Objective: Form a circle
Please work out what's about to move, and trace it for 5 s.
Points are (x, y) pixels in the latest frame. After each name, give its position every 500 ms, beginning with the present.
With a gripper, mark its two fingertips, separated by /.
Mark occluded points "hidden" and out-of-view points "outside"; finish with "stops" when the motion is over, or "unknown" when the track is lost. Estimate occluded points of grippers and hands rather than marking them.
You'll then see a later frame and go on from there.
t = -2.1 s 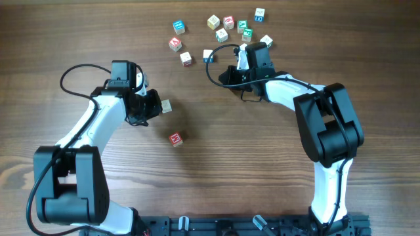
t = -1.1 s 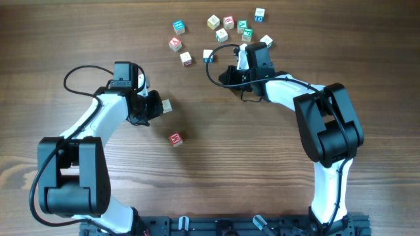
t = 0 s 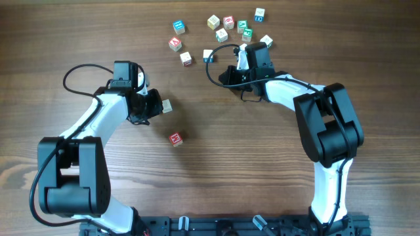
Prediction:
robot's left gripper: (160, 109)/(160, 109) (161, 113)/(161, 113) (136, 100)/(136, 100) (128, 112)/(128, 112) (125, 101)/(125, 101) (117, 104)/(117, 104) (112, 104)/(112, 104) (103, 112)/(104, 112) stops
robot's right gripper: (221, 79)/(221, 79) (220, 79)/(221, 79) (206, 86)/(206, 86) (196, 93)/(196, 93) (183, 95)/(183, 95) (178, 98)/(178, 98) (178, 95)/(179, 95) (179, 95)/(179, 95) (174, 98)/(174, 98) (172, 100)/(172, 100) (181, 93)/(181, 93)

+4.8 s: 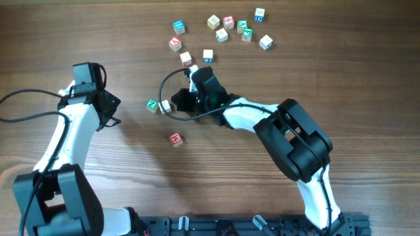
robot's left gripper: (104, 113)/(105, 111) (111, 121)/(119, 111) (155, 152)/(181, 133) (165, 153)/(189, 134) (174, 147)/(180, 144) (148, 144)/(154, 144) (148, 135)/(155, 136) (154, 134)/(168, 136) (151, 132)/(171, 135) (160, 153)/(169, 152) (173, 134)/(173, 134)
robot's right gripper: (173, 99)/(173, 99) (213, 90)/(216, 92) (212, 83)/(222, 90) stops

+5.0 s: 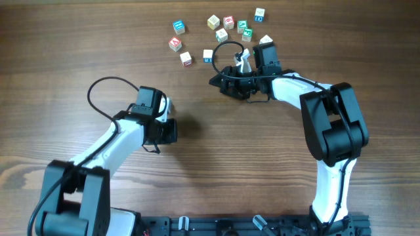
robot's left gripper: (173, 134)/(173, 134) (168, 140)/(168, 140) (160, 138)/(160, 138) (158, 132)/(158, 132) (154, 133)/(155, 133) (149, 127)/(149, 127) (149, 131)/(149, 131) (157, 129)/(157, 129) (164, 131)/(165, 131) (172, 120)/(172, 120) (167, 120)/(167, 120)

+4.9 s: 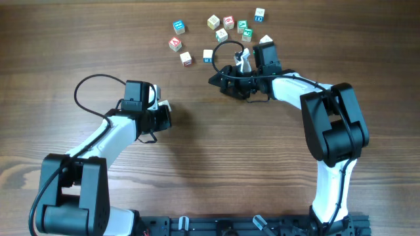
robot's left gripper: (168, 120)/(168, 120) (167, 120)/(167, 120) (169, 130)/(169, 130) (159, 144)/(159, 144) (153, 129)/(153, 129) (153, 126)/(154, 126) (152, 135)/(152, 135) (115, 111)/(115, 111) (112, 110)/(115, 108) (113, 86)/(113, 86) (140, 73)/(140, 73)

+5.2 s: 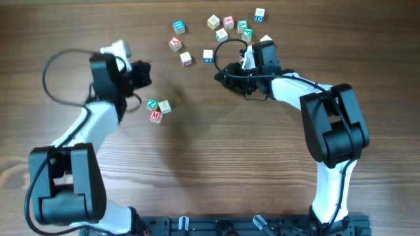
robot's left gripper: (149, 67)/(149, 67) (162, 59)/(162, 59) (155, 81)/(155, 81) (154, 82)/(154, 82) (155, 82)/(155, 82) (158, 87)/(158, 87) (158, 92)/(158, 92) (158, 93)/(158, 93) (159, 93)/(159, 93) stops

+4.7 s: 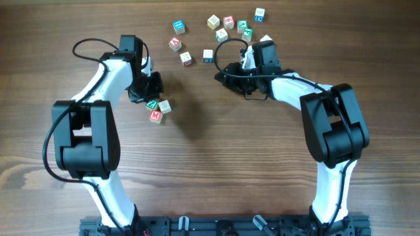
robot's left gripper: (159, 97)/(159, 97) (159, 96)/(159, 96) (159, 97)/(159, 97) (159, 97)/(159, 97) (159, 97)/(159, 97) (159, 96)/(159, 96) (125, 74)/(126, 74) (97, 122)/(121, 116) (90, 133)/(130, 122) stops
robot's right gripper: (217, 77)/(225, 83) (217, 77)/(225, 83) (217, 77)/(225, 83) (217, 77)/(225, 83) (217, 77)/(225, 83) (217, 77)/(225, 83) (233, 91)/(233, 92) (276, 90)/(277, 91) (277, 100)/(315, 105) (275, 73)/(315, 74) (324, 109)/(375, 96)

